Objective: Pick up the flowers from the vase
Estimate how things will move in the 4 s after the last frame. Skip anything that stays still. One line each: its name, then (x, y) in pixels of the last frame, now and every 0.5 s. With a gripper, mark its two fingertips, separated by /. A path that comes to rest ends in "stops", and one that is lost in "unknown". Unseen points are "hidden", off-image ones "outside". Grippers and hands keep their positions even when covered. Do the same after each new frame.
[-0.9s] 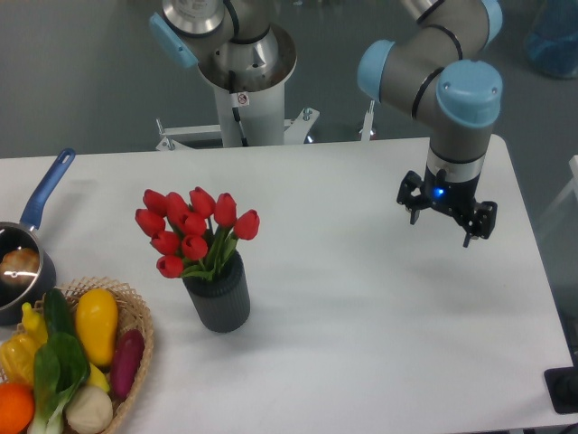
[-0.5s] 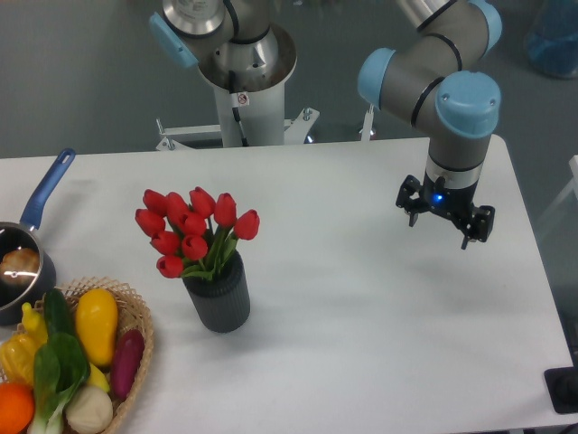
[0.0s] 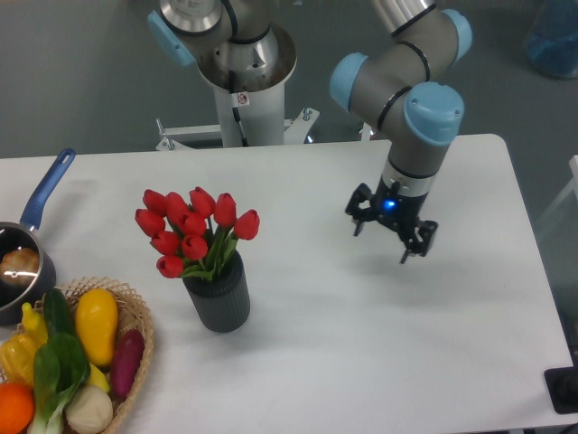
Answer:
red tulip bouquet: (199, 242) (199, 242) (199, 242) (195, 243) (193, 246) (192, 252) (216, 222) (239, 193) (263, 163)
gripper: (403, 256)/(360, 232) (343, 278)/(304, 246) (290, 267)/(251, 230) (245, 267)/(209, 225) (210, 253)/(206, 247) (219, 246)/(219, 246) (218, 225)/(218, 225) (223, 182)/(223, 182) (282, 154)/(282, 154)

